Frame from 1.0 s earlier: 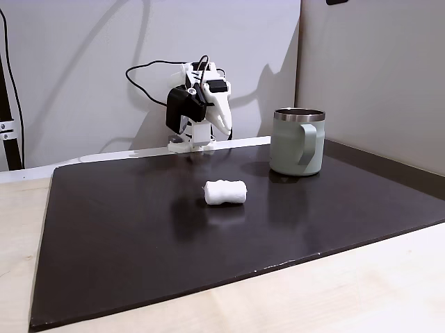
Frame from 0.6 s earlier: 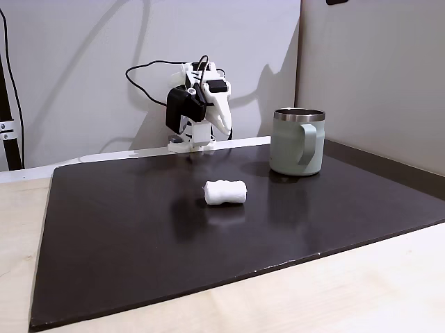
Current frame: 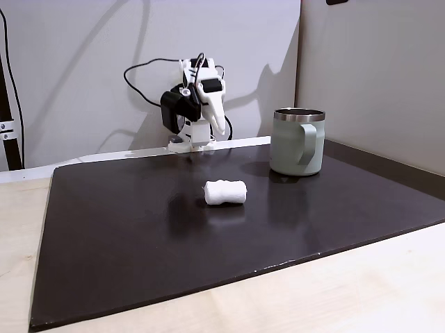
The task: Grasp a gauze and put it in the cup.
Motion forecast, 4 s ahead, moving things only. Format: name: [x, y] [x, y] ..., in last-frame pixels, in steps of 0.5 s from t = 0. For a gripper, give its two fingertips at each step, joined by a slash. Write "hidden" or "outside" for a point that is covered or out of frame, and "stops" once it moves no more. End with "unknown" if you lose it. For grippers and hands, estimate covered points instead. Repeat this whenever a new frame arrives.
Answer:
white gauze roll: [225, 192] [225, 192] [225, 192] [225, 192] [224, 188] [223, 168] [248, 138] [280, 105] [299, 85]
white robot gripper: [223, 134]/[221, 133] [226, 131]/[223, 130] [223, 146]/[220, 143] [221, 185]/[219, 175] [218, 197]/[217, 187] [216, 180]/[215, 172] [245, 149]/[240, 143] [281, 115]/[272, 113] [302, 95]/[291, 94]

